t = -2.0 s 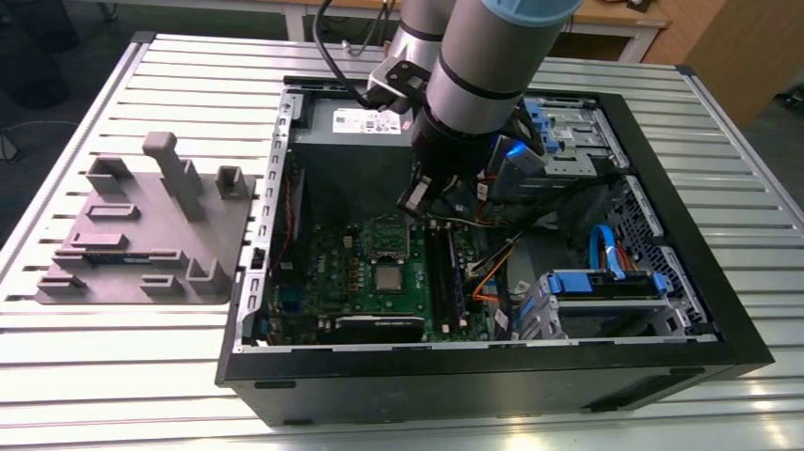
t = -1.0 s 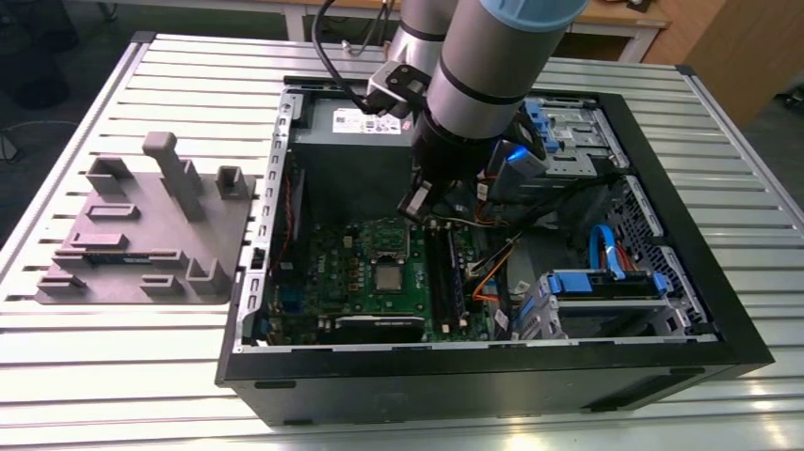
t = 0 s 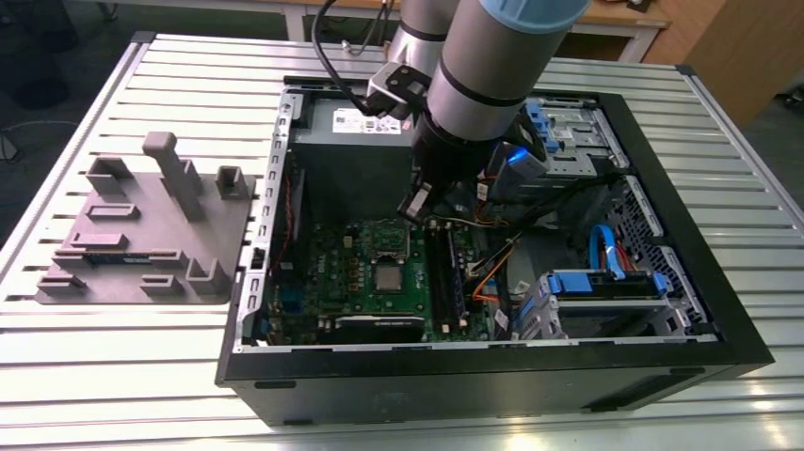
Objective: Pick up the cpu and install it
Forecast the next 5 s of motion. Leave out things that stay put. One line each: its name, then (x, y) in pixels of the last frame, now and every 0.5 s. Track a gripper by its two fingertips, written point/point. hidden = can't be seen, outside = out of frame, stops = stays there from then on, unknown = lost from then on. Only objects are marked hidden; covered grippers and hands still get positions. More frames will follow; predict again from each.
metal CPU socket retention plate: (388, 239) (388, 240) (388, 241) (388, 242) (388, 243) (388, 244) (388, 244) (388, 245) (388, 246) (388, 256) (388, 270)
gripper: (421, 223)/(421, 223) (421, 225)/(421, 225) (422, 227)/(422, 227) (422, 229)/(422, 229) (422, 231)/(422, 231) (422, 232)/(422, 233) (423, 234)/(423, 234) stops

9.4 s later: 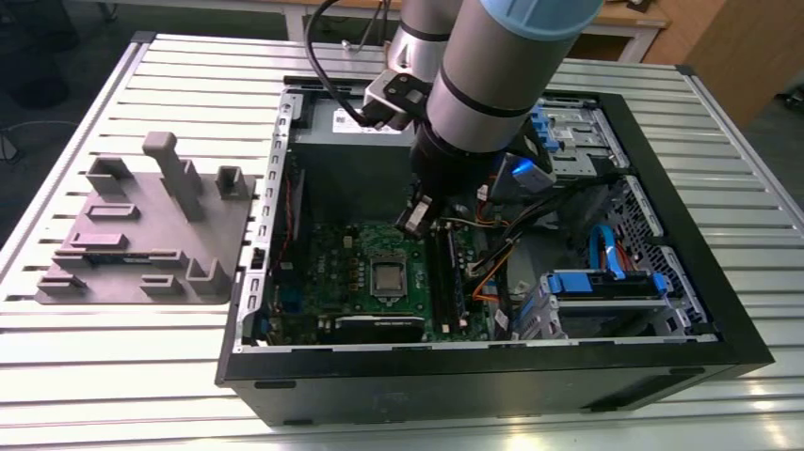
gripper: (421, 236)/(421, 236) (421, 235)/(421, 236) (421, 235)/(421, 235) (424, 235)/(424, 236) (425, 233)/(425, 233) (425, 229)/(425, 229) (428, 230)/(428, 230) (428, 226)/(428, 226) stops

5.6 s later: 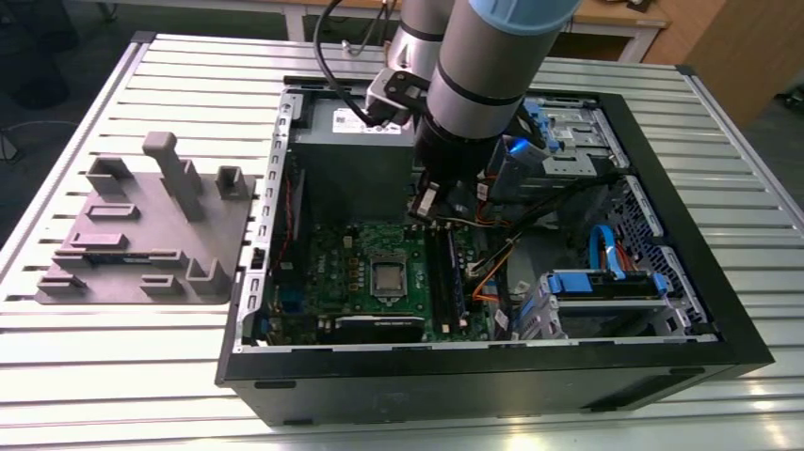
gripper: (427, 219)/(427, 219) (427, 219)/(427, 220) (427, 223)/(427, 223) (426, 227)/(426, 228) (425, 230)/(425, 230) (425, 234)/(425, 234) (425, 239)/(425, 239) stops

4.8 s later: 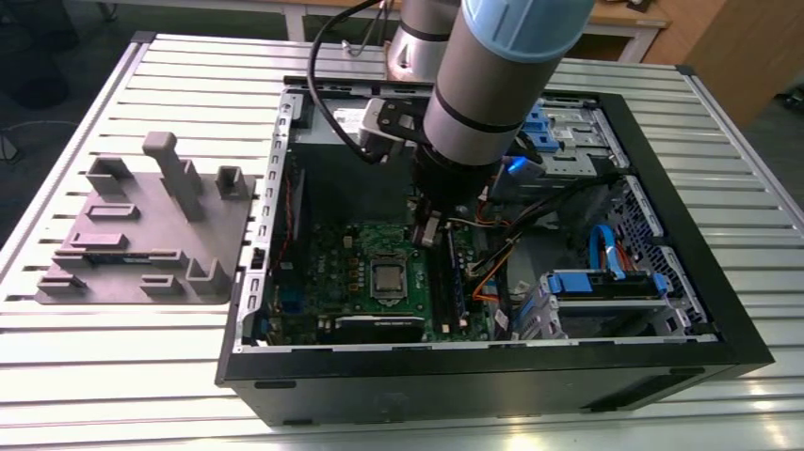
gripper: (424, 243)/(424, 243) (424, 247)/(424, 247) (423, 248)/(423, 248) (422, 251)/(422, 251) (423, 258)/(423, 258) (422, 262)/(422, 262) (422, 267)/(422, 267) (422, 271)/(422, 271) (422, 276)/(422, 276) (421, 281)/(421, 281) (421, 285)/(421, 286)

